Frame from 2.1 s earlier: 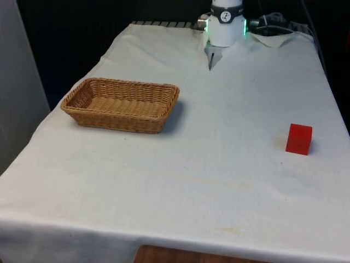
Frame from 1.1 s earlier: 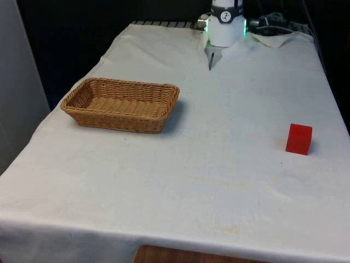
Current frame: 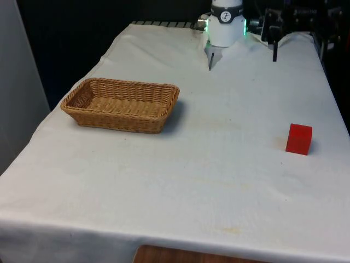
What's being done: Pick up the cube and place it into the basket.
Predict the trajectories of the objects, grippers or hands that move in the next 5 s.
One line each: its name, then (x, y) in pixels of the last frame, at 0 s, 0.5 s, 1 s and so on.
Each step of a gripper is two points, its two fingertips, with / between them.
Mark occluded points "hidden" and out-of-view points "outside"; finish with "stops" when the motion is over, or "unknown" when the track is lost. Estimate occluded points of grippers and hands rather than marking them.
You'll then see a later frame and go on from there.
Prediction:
red cube: (299, 139) (299, 139) (299, 139) (299, 139) (299, 139) (299, 139) (298, 138) (295, 134) (286, 121) (276, 108) (264, 97)
black two-finger gripper: (275, 60)/(321, 59) (282, 85)/(329, 85) (281, 104)/(327, 105) (279, 116)/(324, 119) (279, 127)/(322, 133) (280, 134)/(319, 141) (282, 136)/(314, 143) (281, 135)/(307, 141) (272, 122)/(297, 128) (262, 109)/(287, 116) (250, 97)/(274, 105)

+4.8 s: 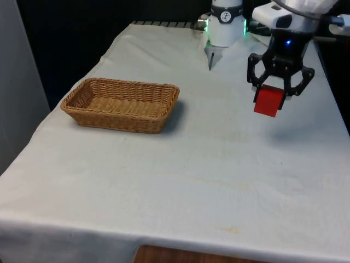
red cube: (269, 101) (255, 91) (239, 81) (226, 75) (212, 66) (200, 59) (191, 58) (180, 58) (168, 61) (151, 69) (137, 80)
black two-finger gripper: (255, 101)/(279, 109) (242, 91)/(266, 99) (226, 82)/(250, 90) (213, 75)/(237, 82) (201, 67)/(224, 74) (188, 60)/(211, 67) (179, 59)/(202, 65) (169, 60)/(191, 64) (157, 64)/(179, 67) (140, 72)/(162, 75) (127, 83)/(148, 86)

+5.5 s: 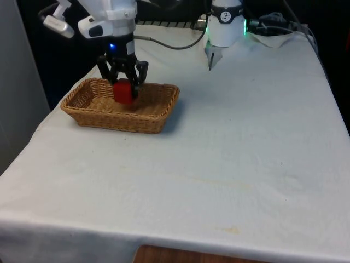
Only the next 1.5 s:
red cube: (124, 91) (124, 100) stops
black two-finger gripper: (115, 94)/(135, 97) (113, 100)/(136, 103) (109, 94)/(140, 99) (107, 88)/(138, 93)

